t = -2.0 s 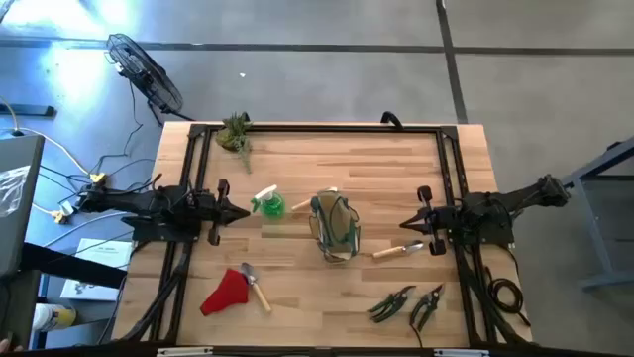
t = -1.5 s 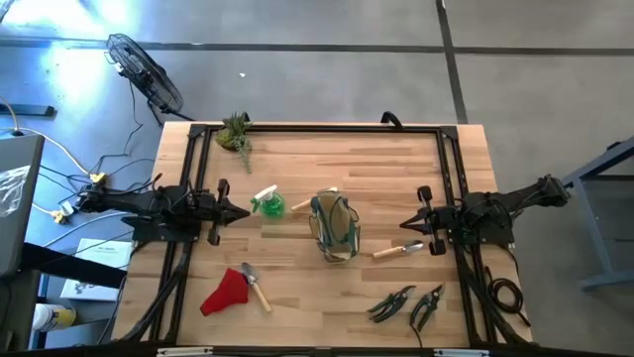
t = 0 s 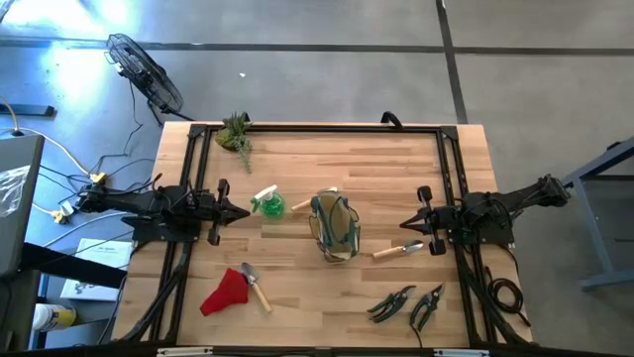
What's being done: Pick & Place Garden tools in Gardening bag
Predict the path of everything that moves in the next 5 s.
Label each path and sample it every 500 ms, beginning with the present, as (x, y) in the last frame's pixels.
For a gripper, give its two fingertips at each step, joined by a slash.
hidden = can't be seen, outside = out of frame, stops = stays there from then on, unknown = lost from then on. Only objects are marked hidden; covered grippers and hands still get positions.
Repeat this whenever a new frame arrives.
robot's left gripper: (251, 214)/(251, 214) (251, 214)/(251, 214) (251, 214)/(251, 214) (251, 214)/(251, 214) (251, 214)/(251, 214) (250, 199)/(250, 199) (245, 194)/(246, 202) (244, 188)/(247, 200) (240, 193)/(243, 204) (252, 188)/(256, 199) (254, 175)/(259, 183)
robot's right gripper: (399, 226)/(399, 226) (399, 226)/(399, 226) (399, 226)/(399, 226) (399, 226)/(399, 226) (405, 228)/(405, 228) (406, 228)/(406, 227) (402, 214)/(402, 214) (400, 213)/(400, 213) stops

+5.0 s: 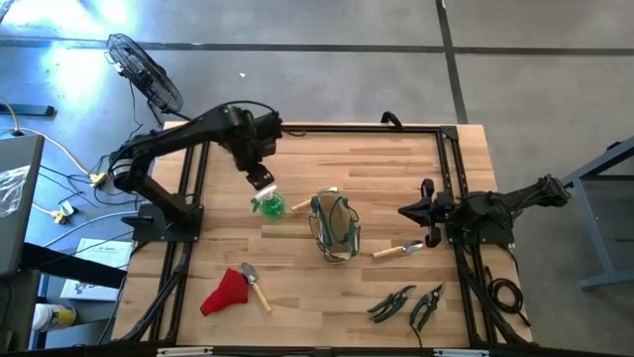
green spray bottle: (270, 203) (270, 203) (270, 203) (270, 203) (269, 202) (267, 201) (263, 201) (267, 200) (284, 193) (298, 156) (310, 161)
robot's left gripper: (254, 175)/(259, 183) (256, 181)/(262, 188) (259, 186)/(264, 194) (261, 190)/(266, 198) (261, 189)/(266, 197) (261, 190)/(263, 195) (253, 189)/(255, 193) (256, 192)/(257, 196) (277, 184)/(278, 190) (282, 151)/(284, 157) (296, 160)/(297, 166)
robot's right gripper: (398, 211)/(398, 211) (398, 211)/(398, 211) (398, 211)/(398, 211) (398, 211)/(398, 211) (398, 211)/(398, 211) (398, 212)/(398, 212) (399, 201)/(399, 201) (402, 207)/(402, 207) (406, 209)/(405, 200) (410, 212)/(407, 198) (404, 207)/(405, 191)

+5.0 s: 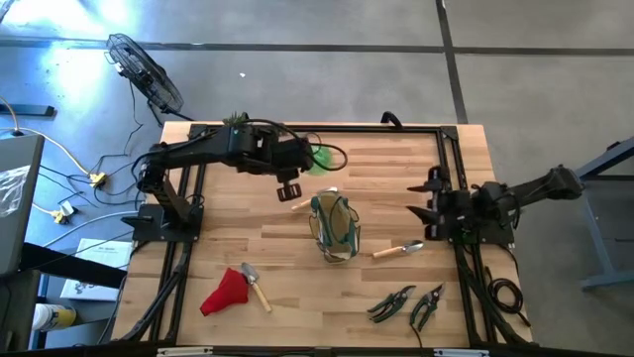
green spray bottle: (310, 161) (325, 163) (332, 167) (335, 167) (338, 168) (342, 173) (345, 178) (346, 178) (348, 178) (352, 176) (357, 174)
robot's left gripper: (296, 160)/(297, 166) (307, 161)/(308, 167) (315, 166)/(317, 172) (319, 165)/(320, 171) (323, 166)/(324, 172) (328, 170)/(329, 176) (333, 176)/(334, 182) (333, 175)/(334, 181) (333, 176)/(334, 182) (330, 177)/(332, 189) (321, 175)/(322, 190)
robot's right gripper: (404, 207)/(405, 191) (363, 192)/(369, 178) (340, 197)/(345, 183) (335, 185)/(341, 173) (333, 182)/(339, 170) (332, 179)/(338, 166) (332, 180)/(337, 168) (334, 178)/(338, 169) (336, 176)/(340, 168) (338, 176)/(342, 168) (343, 171)/(347, 164)

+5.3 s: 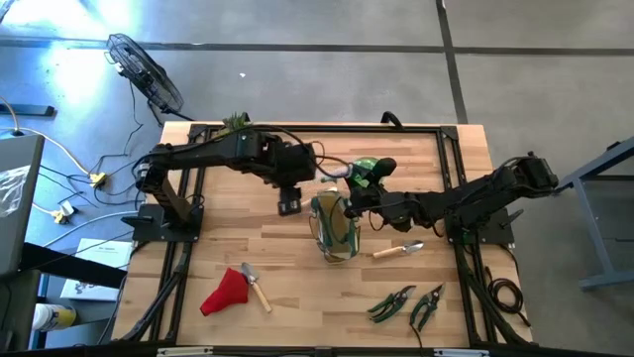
green spray bottle: (361, 173) (361, 187) (354, 209) (347, 227) (342, 234) (337, 233) (332, 222) (328, 217) stops
robot's left gripper: (295, 180)/(297, 194) (278, 174)/(281, 188) (262, 178)/(264, 192) (244, 181)/(247, 193) (237, 193)/(240, 205) (241, 195)/(243, 207) (245, 196)/(246, 208) stops
robot's right gripper: (344, 173)/(349, 165) (343, 188)/(349, 178) (341, 210)/(344, 199) (334, 220)/(334, 210) (329, 227)/(328, 220) (325, 225)/(326, 220) (322, 211)/(324, 205) (318, 208)/(320, 202) (322, 214)/(325, 209) (316, 211)/(318, 206) (313, 206)/(315, 201)

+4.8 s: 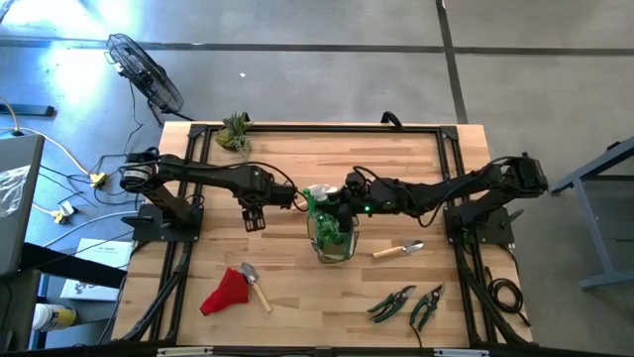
green spray bottle: (326, 215) (321, 222) (319, 231) (318, 233) (317, 230) (318, 225) (324, 209) (334, 201) (344, 194) (353, 193) (355, 196)
canvas gardening bag: (333, 228) (328, 230) (324, 233) (323, 234) (321, 232) (321, 225) (326, 219) (332, 213) (339, 208) stops
robot's right gripper: (316, 204)/(318, 199) (309, 214)/(311, 209) (308, 221)/(309, 216) (310, 228)/(309, 221) (308, 221)/(308, 212) (310, 220)/(310, 211) (314, 215)/(315, 205) (320, 211)/(320, 204) (330, 204)/(330, 198) (338, 202)/(338, 198) (340, 208)/(338, 205)

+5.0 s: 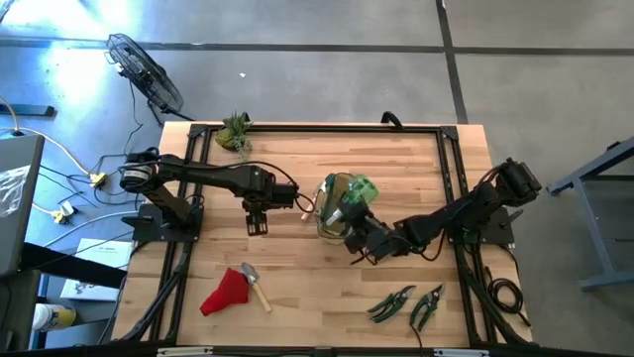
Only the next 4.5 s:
green spray bottle: (355, 196) (344, 205) (339, 208) (337, 219) stops
canvas gardening bag: (339, 206) (339, 214) (339, 217) (337, 228) stops
robot's left gripper: (255, 205)/(256, 217) (261, 213)/(260, 225) stops
robot's right gripper: (340, 208)/(338, 205) (333, 218)/(329, 217) (329, 226)/(325, 224) (328, 237)/(324, 232) (330, 237)/(324, 230) stops

